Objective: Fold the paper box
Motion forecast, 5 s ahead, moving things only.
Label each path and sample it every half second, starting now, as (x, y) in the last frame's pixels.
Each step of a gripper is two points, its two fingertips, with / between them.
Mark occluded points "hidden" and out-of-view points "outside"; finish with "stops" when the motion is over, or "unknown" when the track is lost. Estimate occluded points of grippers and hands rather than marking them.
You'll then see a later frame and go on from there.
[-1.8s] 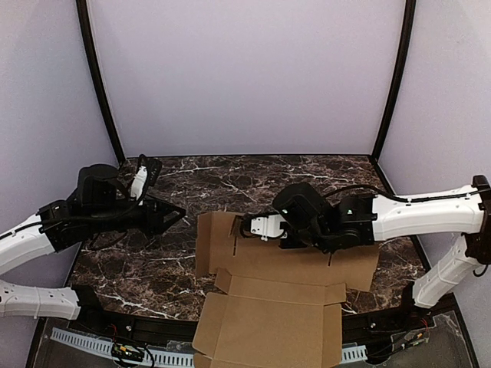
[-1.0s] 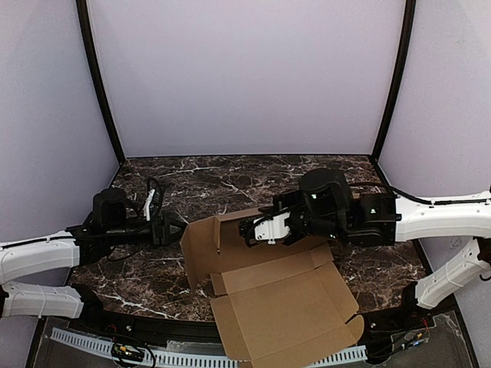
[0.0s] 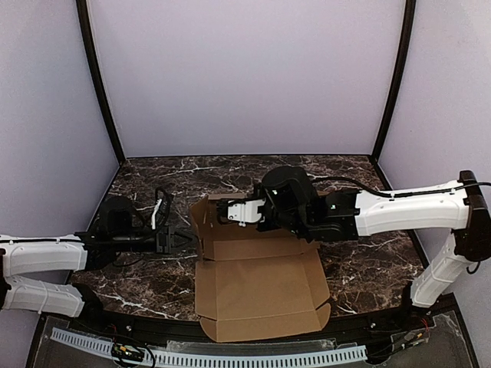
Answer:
brown cardboard box: (262, 267) (264, 268) (265, 270) (265, 270) (266, 271) (268, 272) (269, 273) (270, 274) stops
robot's left gripper: (194, 240)/(197, 240) (200, 243)/(206, 245) (199, 243)/(206, 245) (196, 237)/(207, 243) (203, 234)/(215, 241) (213, 232)/(225, 241) (217, 231)/(230, 240) (221, 227)/(233, 236) (224, 229)/(236, 237) stops
robot's right gripper: (249, 196)/(249, 196) (253, 201)/(253, 201) (252, 206)/(252, 206) (252, 207)/(252, 207) (254, 208)/(254, 208) (255, 207)/(255, 207) (260, 206)/(260, 206) (263, 205)/(263, 205) (263, 211)/(263, 211) (263, 218)/(263, 218) (264, 220)/(264, 220)

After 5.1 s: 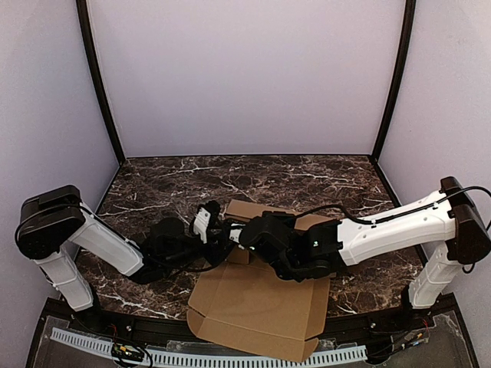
brown cardboard box: (268, 278) (268, 278) (268, 277) (268, 278) (274, 265) (269, 256) (263, 263) (270, 236) (276, 237) (262, 259) (259, 268)
robot's left gripper: (228, 228)/(239, 236) (231, 225)/(243, 234) (235, 223)/(238, 224) (236, 223)/(236, 223) (231, 216)/(231, 216) (218, 214)/(218, 214) (220, 215)/(220, 215) (219, 217)/(219, 217) (226, 214)/(226, 214) (217, 213)/(217, 213) (218, 212)/(218, 212)
robot's right gripper: (265, 220)/(265, 220) (266, 221)/(266, 221) (267, 222)/(267, 222) (262, 235)/(265, 223) (252, 258)/(262, 221) (257, 228)/(281, 197) (252, 228)/(265, 216) (250, 236)/(262, 226) (253, 232)/(266, 223) (252, 217)/(273, 187) (271, 204)/(292, 167)

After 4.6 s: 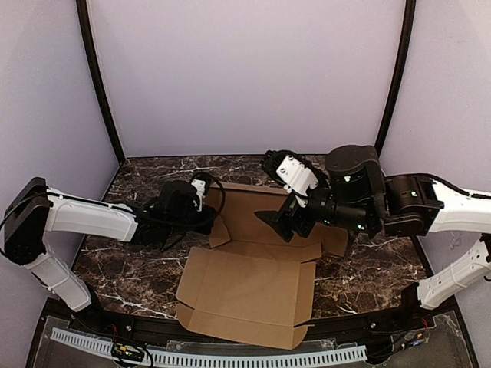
brown cardboard box: (259, 262) (259, 269) (259, 277) (259, 280) (259, 280) (259, 280) (259, 280) (245, 283) (235, 282) (232, 281) (243, 281)
robot's left gripper: (214, 212)/(214, 212) (218, 213)/(218, 213) (229, 221)/(229, 221) (231, 223)/(234, 227) (229, 225)/(238, 237) (228, 233)/(238, 247) (229, 236)/(238, 250) (230, 240)/(230, 240) (231, 237)/(234, 241) (232, 233)/(233, 234) (230, 233)/(231, 234)
robot's right gripper: (255, 213)/(279, 179) (271, 203)/(291, 167) (257, 203)/(272, 178) (254, 209)/(267, 193) (255, 214)/(265, 204) (254, 216)/(263, 206) (253, 215)/(261, 207) (251, 213)/(258, 206) (251, 214)/(258, 207) (247, 216)/(253, 210) (245, 217)/(252, 211)

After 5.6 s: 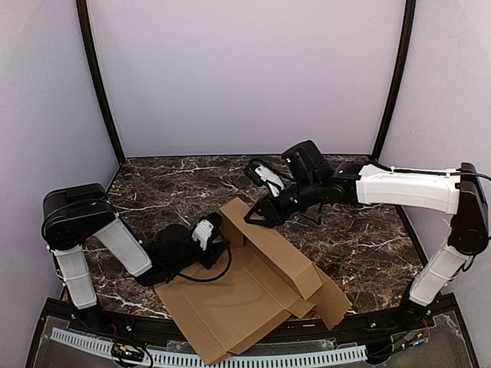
robot's left gripper: (218, 233)/(227, 241) (218, 224)/(230, 236) (235, 218)/(241, 225) (241, 221)/(241, 221) (240, 221)/(240, 221) (241, 222)/(241, 222) (238, 218)/(243, 224) (237, 217)/(243, 223) (232, 223)/(240, 232) (231, 223)/(241, 235) (243, 224)/(243, 224)
robot's right gripper: (246, 221)/(252, 215) (248, 224)/(254, 218) (248, 224)/(254, 218) (247, 224)/(256, 216) (242, 214)/(253, 206) (232, 207)/(242, 201) (233, 206)/(242, 201) (235, 206)/(244, 202) (236, 208)/(245, 203) stops

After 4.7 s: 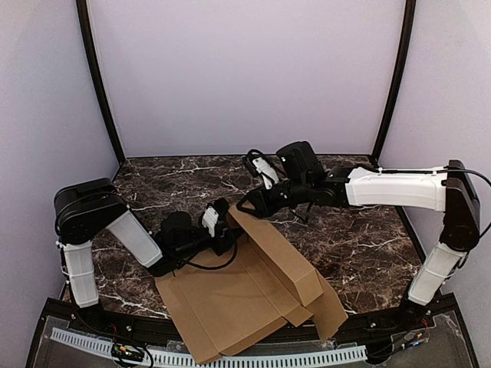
brown cardboard box: (242, 283) (243, 282) (243, 282) (244, 283) (245, 283) (251, 284) (252, 284) (251, 284) (251, 284) (249, 272) (238, 259)
robot's left gripper: (235, 220)/(244, 230) (243, 224)/(243, 224) (234, 222)/(244, 233) (234, 232)/(243, 241) (245, 234)/(246, 236) (246, 235)/(246, 235) (241, 227)/(248, 235) (244, 222)/(246, 224) (245, 223)/(245, 223) (223, 215)/(223, 215) (196, 212)/(196, 212)
robot's right gripper: (238, 208)/(246, 203) (239, 208)/(247, 203) (240, 208)/(248, 203) (240, 209)/(248, 204) (241, 209)/(249, 204) (241, 210)/(250, 205) (241, 210)/(249, 205) (242, 210)/(250, 205) (241, 212)/(255, 205) (260, 205)/(283, 192) (282, 200)/(307, 187)

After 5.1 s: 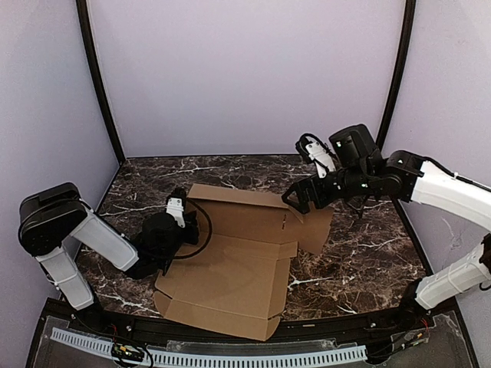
brown cardboard box: (236, 258) (236, 256) (236, 256) (235, 256) (234, 256) (236, 246) (239, 240) (240, 239) (238, 241) (239, 245) (237, 246)
robot's left gripper: (194, 212)/(194, 212) (189, 213)/(189, 213) (189, 213)/(189, 213) (188, 214)/(188, 214) (188, 216)/(188, 216) (183, 213)/(183, 213) (182, 214)/(182, 214) (185, 214)/(185, 214) (187, 214)/(187, 214) (191, 211)/(191, 211) (189, 209)/(189, 209)
robot's right gripper: (284, 198)/(309, 186) (287, 184)/(296, 182) (292, 204)/(292, 204) (274, 206)/(274, 206) (275, 205)/(275, 205) (306, 231)/(306, 231) (310, 223)/(310, 223) (301, 211)/(301, 211) (286, 206)/(286, 206) (277, 224)/(277, 224) (289, 215)/(289, 215)

